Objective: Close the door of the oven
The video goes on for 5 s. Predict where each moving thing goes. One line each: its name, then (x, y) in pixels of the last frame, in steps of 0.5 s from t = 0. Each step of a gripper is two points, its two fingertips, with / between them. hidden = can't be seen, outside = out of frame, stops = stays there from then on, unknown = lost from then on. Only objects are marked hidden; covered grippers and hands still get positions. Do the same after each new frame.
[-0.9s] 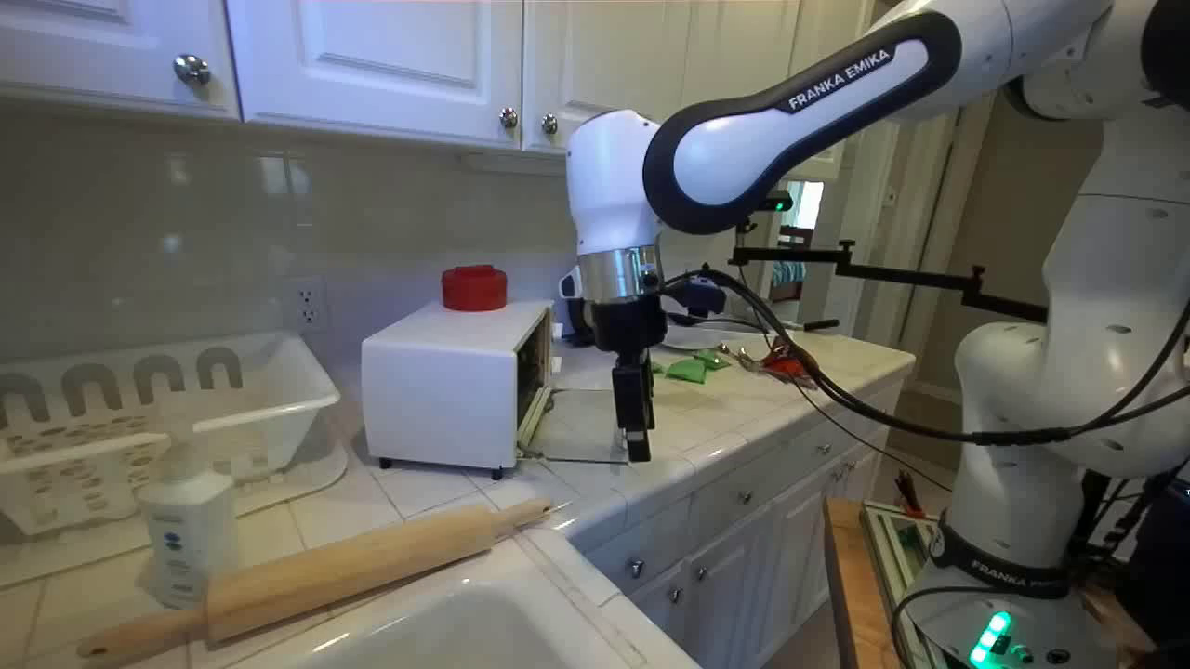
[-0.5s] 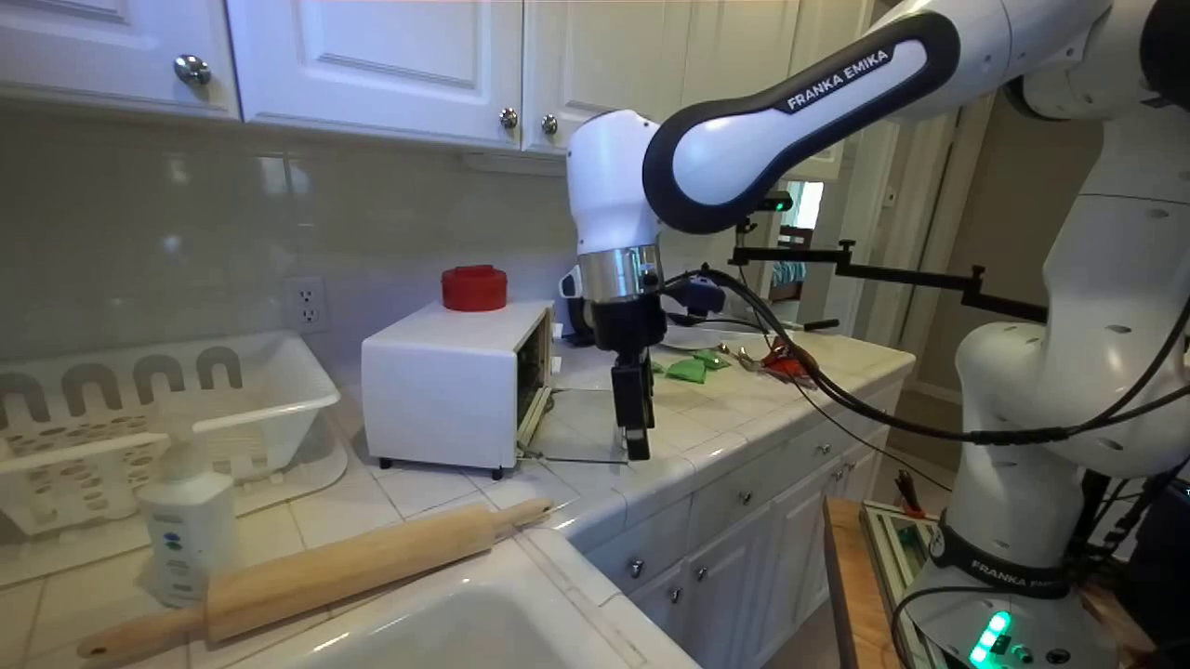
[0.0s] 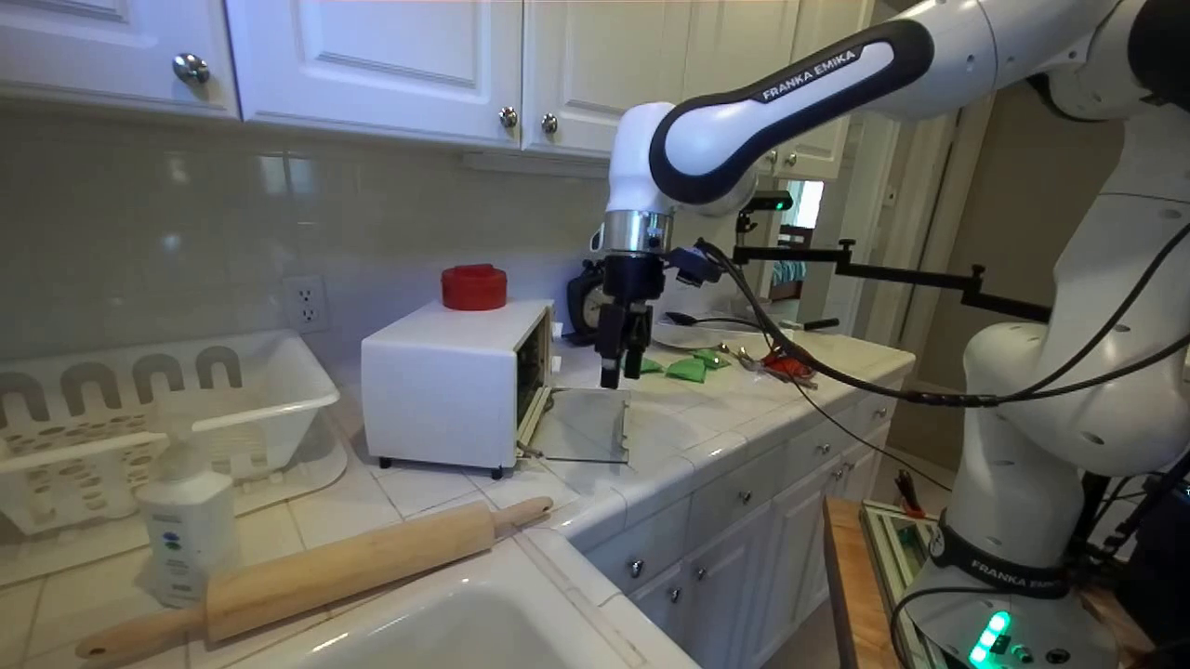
gripper: (631, 377)/(610, 387) (630, 381)/(598, 375) (638, 378)/(604, 358) (645, 380)/(612, 357) (642, 397)/(609, 373) (639, 409)/(605, 387) (638, 404)/(604, 382) (642, 402)/(609, 379) (637, 407)/(605, 381) stops

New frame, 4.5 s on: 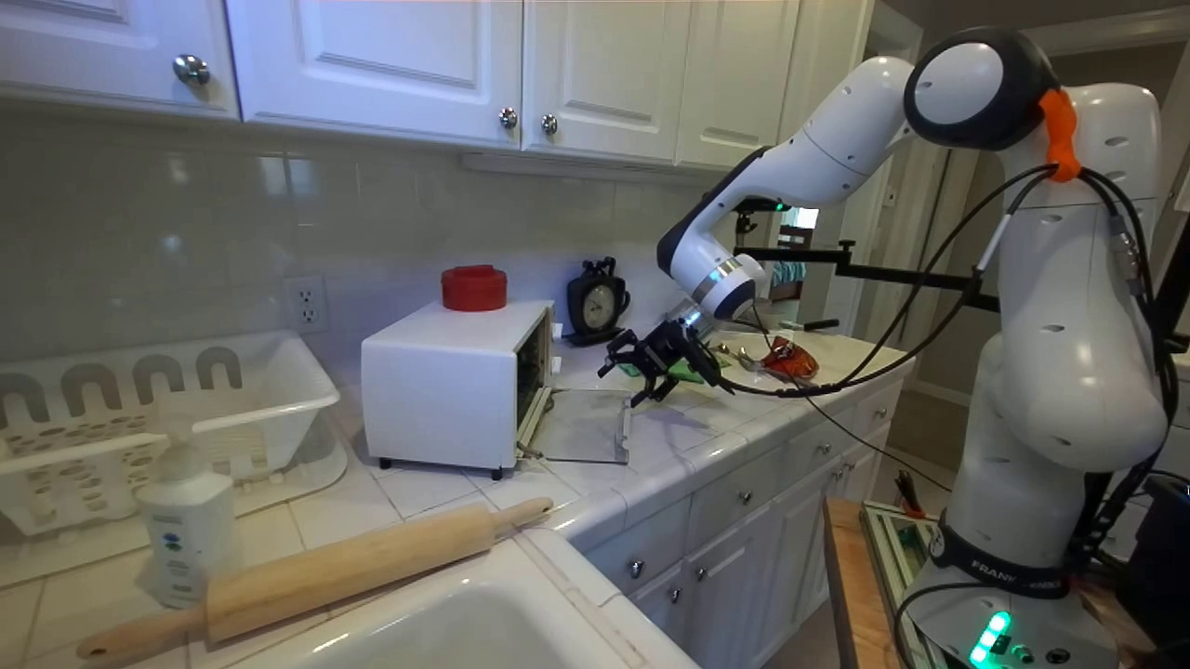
glass toaster oven door: (582, 426) (581, 417) (579, 409) (578, 401) (573, 393) (569, 389) (560, 385) (542, 381) stops
gripper: (631, 405)/(601, 378) (630, 404)/(602, 375) (626, 391)/(599, 362) (620, 368)/(595, 336) (617, 357)/(594, 324) (611, 351)/(590, 318) (605, 338)/(584, 304) (596, 340)/(575, 307) (593, 344)/(570, 312) (638, 356)/(607, 335) (675, 394)/(641, 390)

